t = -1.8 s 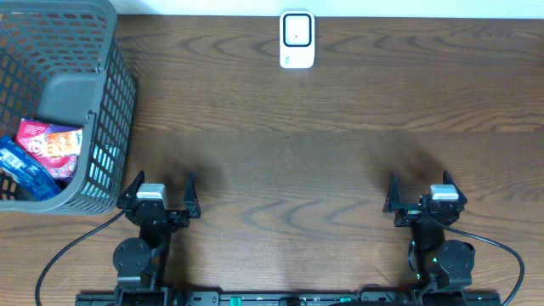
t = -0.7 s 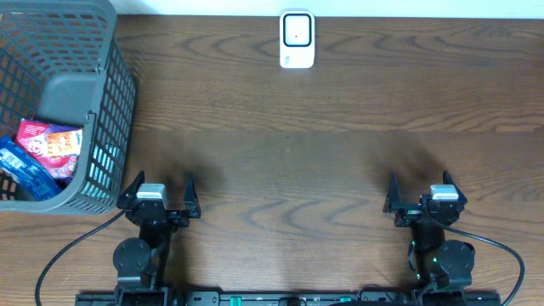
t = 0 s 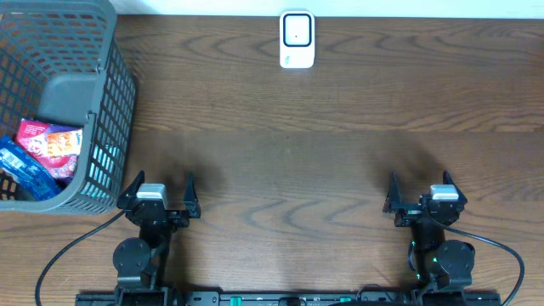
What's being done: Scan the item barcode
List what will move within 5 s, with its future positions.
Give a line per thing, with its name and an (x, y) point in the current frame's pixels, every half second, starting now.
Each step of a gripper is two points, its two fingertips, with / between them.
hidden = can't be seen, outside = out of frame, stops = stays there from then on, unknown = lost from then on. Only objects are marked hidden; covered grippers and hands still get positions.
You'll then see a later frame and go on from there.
left gripper: (142, 171)/(191, 173) (149, 166)/(201, 185) (137, 130)/(197, 155) (85, 50)/(140, 76) (38, 14)/(72, 49) (28, 41)/(63, 66) (37, 79)/(79, 87) (45, 99)/(84, 99) (53, 118)/(85, 113) (57, 133)/(77, 130) (99, 87)/(120, 101)

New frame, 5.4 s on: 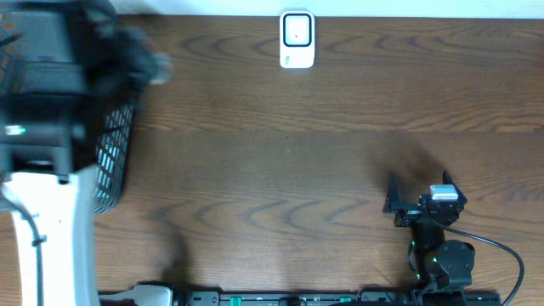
pink and purple package: hidden hidden hidden (49, 149) (49, 149) (49, 149) (49, 149) (51, 143) (92, 100) (163, 69) (274, 117)
long blue snack pack: hidden hidden hidden (26, 168) (26, 168) (26, 168) (26, 168) (26, 168) hidden hidden (59, 162)
left gripper: (140, 38)/(166, 70) (198, 57)/(222, 77) (255, 76)/(277, 84) (313, 95)/(333, 92) (111, 26)/(134, 57) (23, 57)/(62, 71) (40, 104)/(76, 102) (48, 123)/(72, 117) (87, 87)/(106, 96) (163, 65)/(181, 88) (279, 112)/(298, 112)

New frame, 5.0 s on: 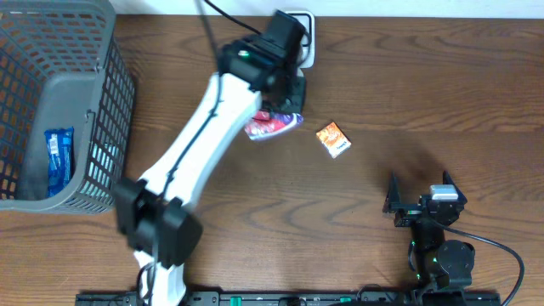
small orange tissue pack: (333, 139) (333, 139) (338, 141) (344, 143) stops
pink and purple package: (274, 117) (292, 148) (301, 145) (305, 136) (297, 128) stops
long blue snack pack: (59, 162) (59, 162) (59, 162) (59, 162) (59, 162) (59, 162) (59, 162) hidden hidden hidden (33, 91)
left gripper: (279, 112)/(298, 112) (299, 143)/(316, 141) (306, 142)/(325, 140) (302, 117)/(325, 116) (250, 90)/(276, 85) (163, 108)/(191, 97) (76, 125)/(107, 110) (44, 137)/(71, 124) (49, 145)/(68, 139) (28, 120)/(41, 113) (24, 84)/(34, 74)

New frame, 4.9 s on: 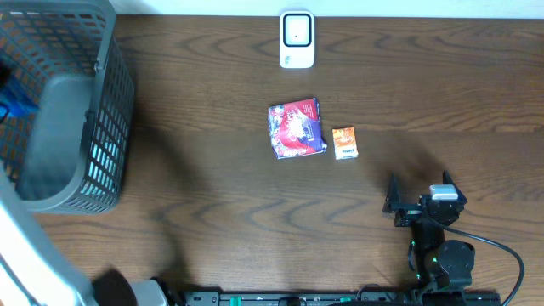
long blue snack pack: (10, 92) (96, 88) (182, 85) (227, 92) (237, 107) (247, 123) stops
left gripper: (0, 85)/(8, 75) (90, 82)/(103, 72) (181, 78)/(197, 69) (219, 76)/(238, 67) (211, 75)/(232, 64) (203, 75)/(226, 61) (139, 103)/(165, 86) (71, 133)/(99, 113) (55, 148)/(81, 131) (57, 157)/(80, 146) (61, 158)/(77, 151)

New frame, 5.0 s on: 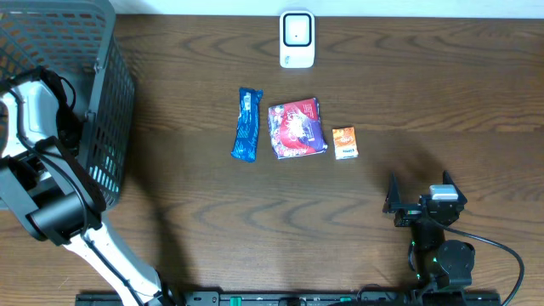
mint green pouch: hidden (59, 121) (36, 58) (175, 39) (298, 54) (339, 80) (363, 107) (370, 116) (366, 117) stops
left gripper: (61, 158)/(76, 151) (51, 119)/(68, 119) (24, 63)/(42, 88) (163, 41)/(168, 63) (291, 43)/(292, 61) (337, 67)/(336, 85) (366, 93)/(361, 111) (371, 107)/(378, 114) (345, 105)/(371, 97) (263, 95)/(285, 88) (185, 98)/(206, 91)

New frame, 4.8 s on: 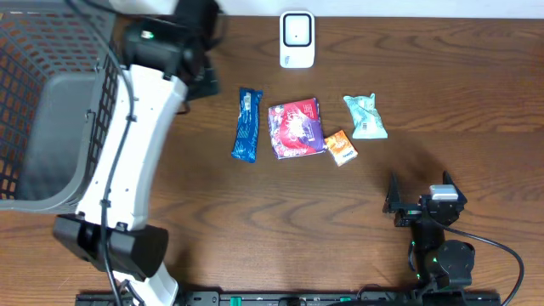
mint green pouch: (366, 117) (366, 117) (366, 117) (366, 117) (366, 117) (366, 117) (366, 117) (366, 117) (366, 118) (367, 124) (393, 140)
left gripper: (196, 97)/(218, 90) (170, 100)/(188, 93) stops
right gripper: (393, 173)/(445, 171) (393, 173)/(445, 171) (393, 173)/(445, 171) (373, 196)/(416, 169) (365, 196)/(408, 162) (375, 170)/(385, 143) (381, 143)/(373, 115) (382, 122)/(381, 99) (370, 123)/(371, 102) (366, 129)/(371, 110) (387, 137)/(392, 128)

